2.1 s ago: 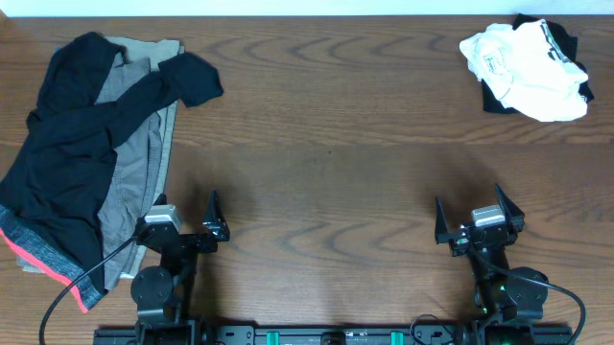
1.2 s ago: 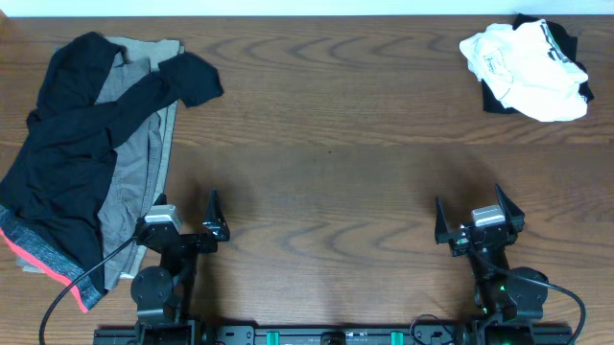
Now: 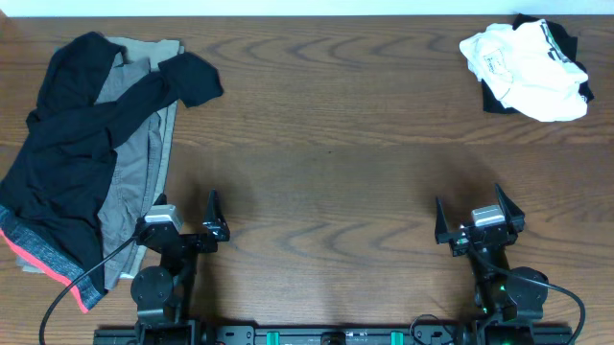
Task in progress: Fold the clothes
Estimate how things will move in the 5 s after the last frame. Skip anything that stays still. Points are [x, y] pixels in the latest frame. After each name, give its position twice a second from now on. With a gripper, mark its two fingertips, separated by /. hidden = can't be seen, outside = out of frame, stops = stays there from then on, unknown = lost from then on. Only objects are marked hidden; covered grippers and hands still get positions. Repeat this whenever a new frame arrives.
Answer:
black leggings with red waistband: [83, 155] [83, 155] [83, 155] [83, 155] [83, 155] [83, 155] [83, 155] [83, 155] [83, 155] [86, 143] [95, 117]
robot's left gripper: [168, 195]/[216, 191] [167, 195]/[215, 191] [177, 197]/[224, 195] [168, 159]/[217, 154] [176, 142]/[223, 138] [78, 174]/[116, 141] [26, 247]/[47, 202] [4, 250]/[33, 207] [22, 252]/[41, 223] [27, 237]/[29, 235] [18, 146]/[19, 144]
robot's right gripper: [440, 197]/[494, 185] [438, 196]/[493, 182] [438, 189]/[494, 174] [437, 120]/[491, 100] [400, 75]/[433, 56] [386, 88]/[408, 73] [377, 96]/[402, 83] [374, 99]/[401, 86] [376, 98]/[404, 86] [377, 100]/[406, 89] [383, 98]/[409, 91]

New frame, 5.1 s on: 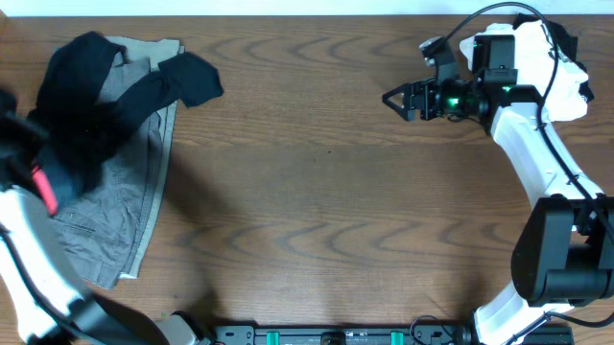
black leggings with red waistband: [96, 113] [152, 93] [228, 99] [303, 105] [322, 113] [326, 114] [333, 111] [343, 105] [342, 96] stops
robot's left gripper: [23, 126]/[24, 124] [228, 33]/[231, 33] [358, 91]/[360, 92] [415, 100]/[449, 116] [320, 111]/[360, 113] [248, 127]/[290, 126] [242, 128]/[285, 127] [242, 126]/[285, 125] [242, 123]/[285, 122] [205, 122]/[248, 114] [179, 126]/[221, 113]
robot's right gripper: [386, 97]/[413, 90] [449, 76]/[484, 73] [471, 83]/[512, 82] [472, 82]/[513, 81] [472, 90]/[511, 92] [446, 103]/[481, 120] [457, 122]/[466, 127] [472, 62]/[472, 62] [450, 55]/[490, 63] [380, 99]/[423, 95] [400, 115]/[425, 117]

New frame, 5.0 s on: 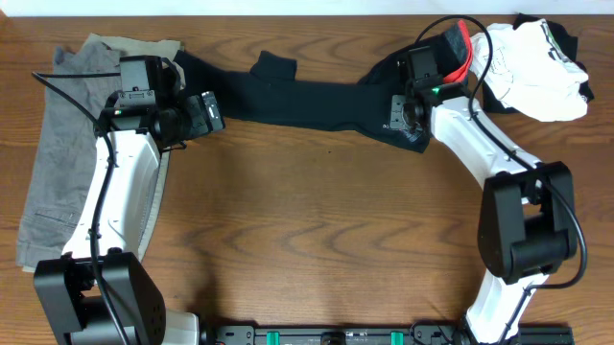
black leggings with red waistband: [342, 96] [345, 99] [348, 104] [353, 117] [359, 130] [361, 135] [361, 135] [361, 135] [361, 135] [361, 139] [361, 143]
robot's left gripper: [179, 126]/[221, 113] [180, 128]/[222, 115] [180, 128]/[222, 116] [180, 131]/[222, 120] [181, 131]/[224, 125] [177, 117]/[216, 114] [184, 124]/[219, 121] [188, 118]/[214, 111] [200, 110]/[202, 109] [201, 121]/[201, 121] [176, 141]/[177, 141]
robot's right gripper: [400, 115]/[425, 117] [408, 127]/[413, 127] [455, 132]/[455, 132] [486, 172]/[492, 174] [447, 142]/[493, 156] [421, 130]/[461, 134] [420, 130]/[460, 133] [420, 130]/[461, 133] [419, 130]/[461, 132] [419, 127]/[461, 129] [419, 125]/[461, 127]

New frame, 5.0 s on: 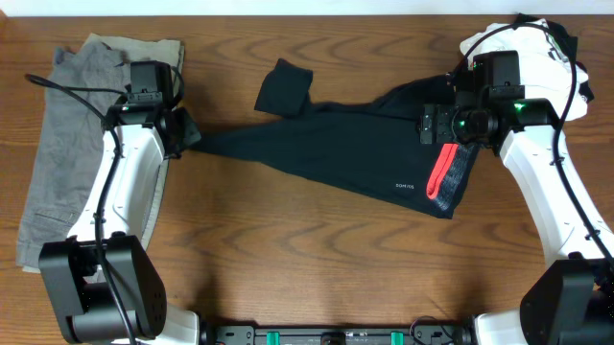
black leggings with red waistband: [361, 143] [353, 152] [347, 156] [340, 158] stops
robot's left gripper: [176, 141]/[177, 141] [158, 175]/[159, 174] [145, 209]/[182, 198] [181, 129]/[227, 121] [219, 67]/[261, 68] [251, 65]/[289, 78] [268, 83]/[295, 97] [265, 93]/[285, 104] [271, 97]/[289, 111] [272, 107]/[289, 121] [284, 115]/[286, 116]

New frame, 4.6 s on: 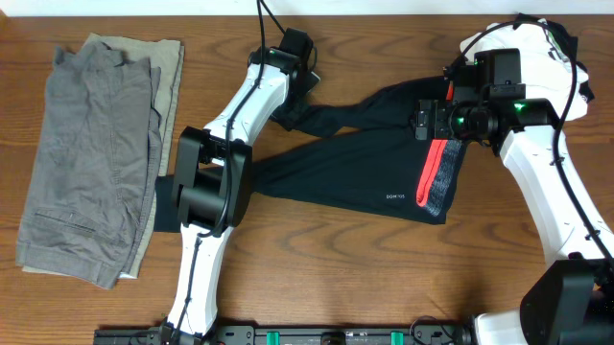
black leggings with red waistband: [341, 158] [341, 158] [338, 155] [333, 149] [331, 148] [329, 148] stops
robot's left gripper: [273, 107]/[289, 121] [283, 114]/[284, 115] [242, 60]/[242, 60] [169, 58]/[170, 58] [170, 64]/[171, 63] [166, 53]/[167, 52] [147, 45]/[148, 44] [162, 57]/[162, 56] [142, 81]/[160, 41] [140, 110]/[178, 83] [141, 111]/[180, 84]
robot's right gripper: [412, 119]/[456, 121] [412, 119]/[456, 121] [412, 119]/[456, 121] [406, 120]/[450, 120] [406, 119]/[450, 119] [406, 118]/[450, 118] [406, 119]/[450, 119] [406, 119]/[450, 119] [407, 104]/[452, 103] [420, 88]/[458, 89] [419, 98]/[449, 97]

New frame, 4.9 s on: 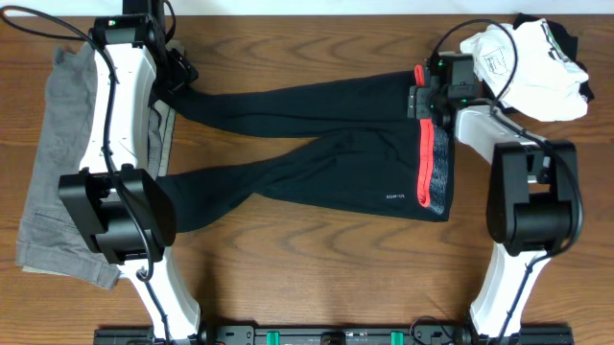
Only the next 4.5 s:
black leggings with red waistband: [326, 150] [327, 150] [328, 150] [328, 150] [328, 150] [328, 150] [329, 150] [331, 150] [359, 157] [374, 159]
robot's right gripper: [415, 96]/[448, 95] [439, 99]/[450, 99] [474, 90]/[490, 94] [419, 134]/[447, 137] [419, 137]/[443, 138] [422, 136]/[443, 137] [434, 137]/[455, 139] [447, 139]/[451, 140] [487, 159]/[487, 159] [491, 160]/[491, 160]

